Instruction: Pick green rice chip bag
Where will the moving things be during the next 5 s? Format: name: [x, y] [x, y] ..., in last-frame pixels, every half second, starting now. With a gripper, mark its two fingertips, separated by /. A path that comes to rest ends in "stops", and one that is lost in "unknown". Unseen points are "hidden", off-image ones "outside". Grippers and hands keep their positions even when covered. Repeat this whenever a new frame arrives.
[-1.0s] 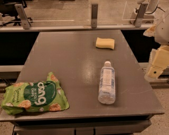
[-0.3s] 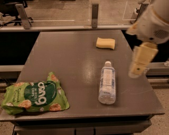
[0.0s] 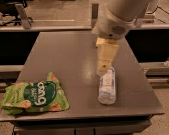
robot gripper: [101, 74]/[93, 31] [65, 78]/[62, 36] [60, 82]/[58, 41] [50, 89]/[50, 49] [50, 89]/[50, 49] [37, 98]/[39, 57] [24, 107]/[27, 65] [22, 114]/[27, 72] [22, 114]/[27, 81] [23, 111]/[26, 90] [24, 107]/[25, 99]

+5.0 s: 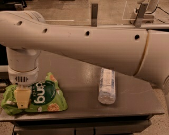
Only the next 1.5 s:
green rice chip bag: [35, 96] [39, 87] [43, 78] [46, 72]
robot gripper: [24, 107]/[25, 99] [29, 97]/[30, 89] [34, 86]/[35, 79] [38, 79]/[39, 73]

